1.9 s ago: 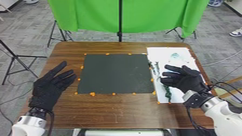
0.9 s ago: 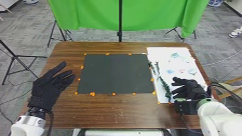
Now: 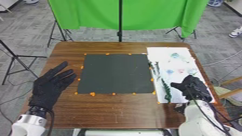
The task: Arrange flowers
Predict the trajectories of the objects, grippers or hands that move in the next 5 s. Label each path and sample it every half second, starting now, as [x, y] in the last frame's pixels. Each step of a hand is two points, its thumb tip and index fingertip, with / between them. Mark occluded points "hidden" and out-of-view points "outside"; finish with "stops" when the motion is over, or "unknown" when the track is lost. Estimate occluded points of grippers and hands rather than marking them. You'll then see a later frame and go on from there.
dark green leafy sprig: [166, 90] [166, 90] [166, 90] [166, 90] [154, 85] [134, 78] [114, 71] [94, 68] [97, 75] [100, 82] [100, 83]
left hand: [52, 70]/[66, 63] [52, 69]/[66, 62] [50, 68]/[65, 61] [49, 66]/[64, 59] [47, 63]/[63, 55] [46, 57]/[63, 49] [49, 51]/[66, 43] [65, 43]/[83, 38] [61, 40]/[81, 33] [57, 37]/[78, 28] [52, 38]/[74, 28]
right hand: [172, 85]/[186, 78] [168, 91]/[180, 83] [165, 93]/[174, 84] [163, 94]/[169, 85] [151, 88]/[155, 79] [132, 78]/[135, 69] [112, 69]/[115, 60] [90, 63]/[95, 57] [94, 70]/[98, 64] [98, 76]/[102, 70] [97, 77]/[101, 69]

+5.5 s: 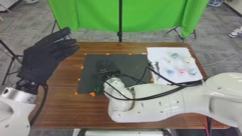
olive green branching sprig: hidden hidden hidden [197, 90] [197, 90] [197, 90] [198, 90] [189, 80] [145, 71] [121, 70] [115, 74]
left hand: [46, 40]/[68, 29] [34, 53]/[55, 40] [32, 57]/[52, 45] [32, 59]/[50, 48] [33, 59]/[52, 49] [34, 59]/[53, 49] [34, 59]/[54, 49] [32, 59]/[51, 48] [37, 52]/[57, 40] [41, 48]/[61, 37] [43, 47]/[64, 35]
right hand: [94, 76]/[98, 65] [106, 59]/[116, 46] [155, 61]/[168, 54] [188, 72]/[202, 68] [193, 84]/[206, 79] [195, 93]/[207, 87] [197, 93]/[203, 85] [188, 82]/[196, 74] [145, 71]/[150, 63] [119, 68]/[124, 59] [113, 71]/[117, 63]

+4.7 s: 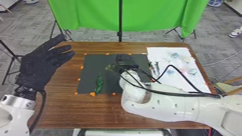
olive green branching sprig: [116, 71] [115, 76] [113, 80] stops
left hand: [42, 48]/[63, 36] [44, 46]/[64, 34] [45, 45]/[66, 32] [43, 46]/[64, 34] [41, 46]/[62, 34] [41, 46]/[61, 34] [40, 46]/[61, 34] [40, 49]/[60, 37] [39, 52]/[58, 41] [38, 55]/[56, 44] [38, 54]/[56, 42]
right hand: [114, 68]/[118, 59] [112, 73]/[116, 65] [110, 78]/[114, 70] [109, 74]/[115, 64] [110, 75]/[117, 65] [114, 83]/[118, 74] [114, 87]/[115, 77] [127, 82]/[131, 73] [144, 76]/[151, 68] [156, 71]/[165, 63] [150, 71]/[157, 62]

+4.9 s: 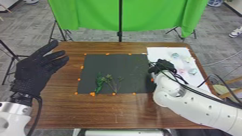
short thin green sprig: [152, 68] [152, 68] [152, 68] [155, 67] [137, 70] [127, 80] stops
long thin green sprig: [158, 70] hidden hidden hidden hidden hidden hidden [133, 82] stops
right hand: [149, 71]/[158, 62] [150, 71]/[156, 63] [149, 68]/[154, 62] [152, 64]/[158, 57] [134, 68]/[138, 59] [125, 78]/[130, 70] [125, 78]/[130, 71] [124, 78]/[130, 70] [134, 70]/[142, 60] [156, 65]/[165, 54] [167, 72]/[174, 64]

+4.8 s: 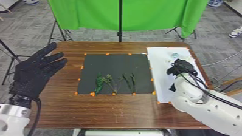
light blue flower: hidden [169, 72] [145, 66] [92, 69] [86, 74] [89, 78] [92, 81] [92, 85] stops
left hand: [36, 55]/[55, 45] [37, 55]/[56, 45] [32, 53]/[53, 41] [23, 38]/[47, 23] [15, 31]/[42, 14] [17, 33]/[42, 17] [19, 36]/[44, 20] [22, 39]/[46, 24] [20, 44]/[44, 30] [25, 55]/[45, 43] [27, 56]/[47, 45]
right hand: [168, 72]/[176, 63] [166, 73]/[171, 66] [144, 68]/[147, 60] [92, 71]/[93, 61] [85, 76]/[84, 66] [88, 78]/[88, 68] [90, 79]/[90, 69] [89, 77]/[91, 66] [97, 69]/[99, 58] [144, 59]/[149, 53] [170, 64]/[176, 58]

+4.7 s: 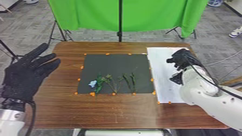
pink flower: hidden hidden hidden [181, 71] [176, 71] [163, 63] [119, 58] [95, 63] [94, 69] [97, 71] [100, 72]
left hand: [26, 56]/[46, 45] [27, 56]/[47, 45] [28, 55]/[47, 44] [28, 55]/[48, 44] [29, 54]/[48, 43] [28, 53]/[48, 41] [30, 42]/[52, 29] [27, 35]/[52, 21] [29, 35]/[53, 21] [31, 35]/[55, 22] [32, 37]/[56, 23]
right hand: [168, 61]/[174, 55] [171, 65]/[177, 59] [175, 70]/[181, 63] [179, 75]/[184, 67] [174, 73]/[178, 65] [164, 66]/[168, 58] [121, 61]/[122, 52] [97, 66]/[95, 56] [95, 72]/[93, 62] [96, 74]/[96, 64] [98, 74]/[98, 63]

